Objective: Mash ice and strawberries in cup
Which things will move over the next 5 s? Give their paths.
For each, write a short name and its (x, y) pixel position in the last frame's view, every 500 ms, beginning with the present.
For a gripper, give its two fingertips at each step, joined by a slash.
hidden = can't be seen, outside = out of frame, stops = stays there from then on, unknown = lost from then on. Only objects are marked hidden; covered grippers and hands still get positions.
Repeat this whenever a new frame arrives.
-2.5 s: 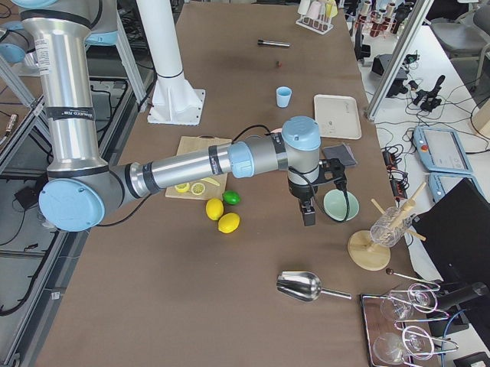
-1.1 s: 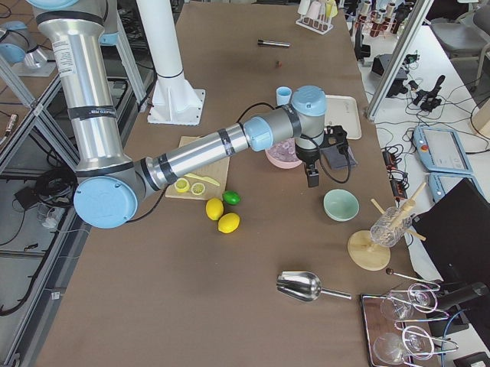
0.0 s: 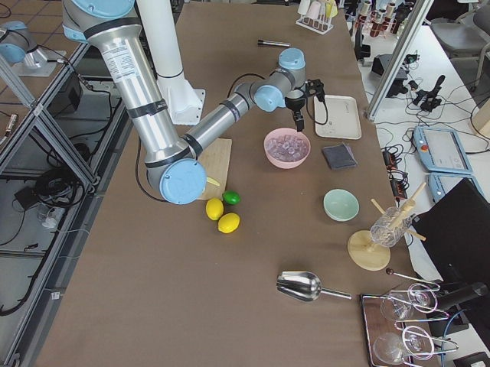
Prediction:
clear ice cube: (287, 151) (287, 151) (287, 151) (287, 151) (287, 151) (287, 151) (287, 151) (287, 151) (287, 150) (288, 149) (293, 136)
robot's right gripper: (295, 114)/(300, 131) (291, 123)/(295, 138) (289, 130)/(294, 144) (290, 136)/(294, 148) (287, 138)/(290, 150) (285, 141)/(288, 153) (284, 141)/(287, 152) (284, 142)/(287, 153) (285, 142)/(287, 151) (286, 144)/(287, 149) (289, 142)/(290, 147)

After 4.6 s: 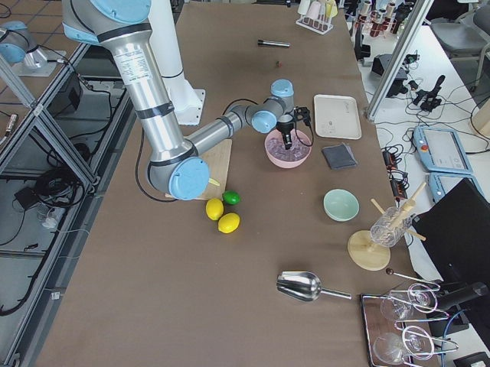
clear ice cube: (288, 148) (293, 134) (299, 119) (299, 86) (293, 83) (287, 80) (286, 84) (285, 88) hidden hidden hidden
robot's right gripper: (286, 144)/(287, 149) (290, 141)/(291, 146) (299, 113)/(300, 119) (299, 82)/(299, 87) (292, 76)/(292, 80) (288, 77)/(288, 81) (291, 82)/(291, 86) (286, 84)/(286, 88) (287, 87)/(287, 91) (288, 88)/(288, 92) (291, 80)/(292, 90)

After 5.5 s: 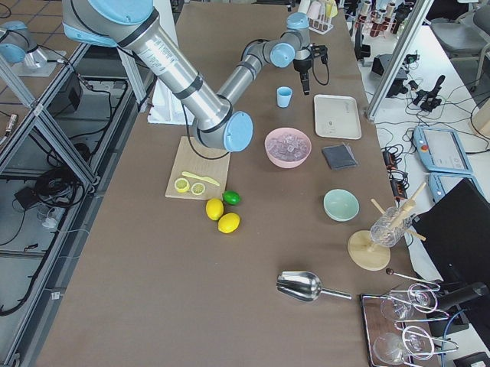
clear ice cube: (293, 148) (293, 148) (293, 148) (293, 148) (293, 148) (293, 148) (293, 148) (293, 147) (293, 146) (296, 129) (297, 108)
robot's right gripper: (304, 81)/(306, 94) (304, 117)/(312, 131) (296, 127)/(306, 140) (291, 132)/(301, 145) (286, 138)/(295, 149) (287, 144)/(292, 151) (288, 143)/(293, 150) (288, 145)/(293, 150) (289, 146)/(292, 149) (294, 129)/(296, 132) (297, 102)/(298, 105)

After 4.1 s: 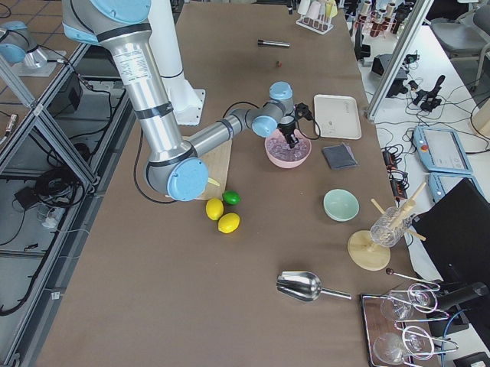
clear ice cube: (293, 146) (297, 122) (297, 104) (295, 90) (293, 83) (290, 87) (289, 89) hidden hidden hidden hidden
robot's right gripper: (290, 143)/(292, 147) (295, 121)/(297, 124) (296, 95)/(298, 98) (294, 81)/(295, 84) (293, 79)/(294, 82) (289, 85)/(290, 87) (287, 88)/(288, 91) (286, 90)/(287, 93) (289, 88)/(290, 93) (294, 80)/(297, 91) (299, 94)/(304, 106)

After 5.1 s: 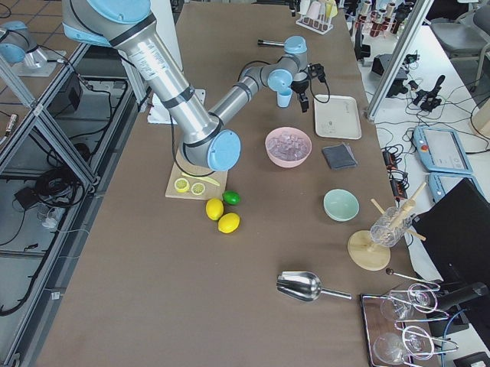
robot's right gripper: (300, 100)/(304, 112) (298, 125)/(304, 138) (298, 137)/(304, 150) (295, 140)/(301, 151) (294, 131)/(300, 142) (288, 132)/(295, 143) (285, 134)/(293, 146) stops

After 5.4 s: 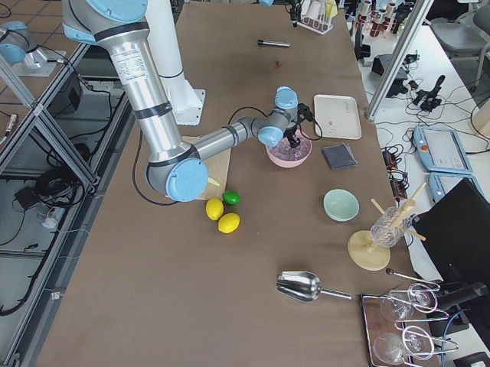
clear ice cube: (295, 145) (295, 145) (296, 143) (296, 141) (297, 130) (296, 104) (295, 83) (289, 82) (287, 83) stops
robot's left gripper: (298, 22)/(294, 27) (298, 23)/(294, 28) (298, 23)/(294, 28) (298, 23)/(294, 28) (298, 23)/(294, 29) (298, 26)/(293, 31) (297, 28)/(293, 34) (295, 32)/(291, 37) (295, 33)/(291, 38) stops
robot's right gripper: (285, 137)/(293, 147) (286, 138)/(292, 146) (288, 140)/(291, 144) (288, 139)/(291, 143) (294, 131)/(297, 135) (298, 99)/(300, 104) (296, 77)/(297, 81) (290, 75)/(291, 79) (288, 79)/(289, 82) (287, 82)/(288, 85) (287, 84)/(288, 87)

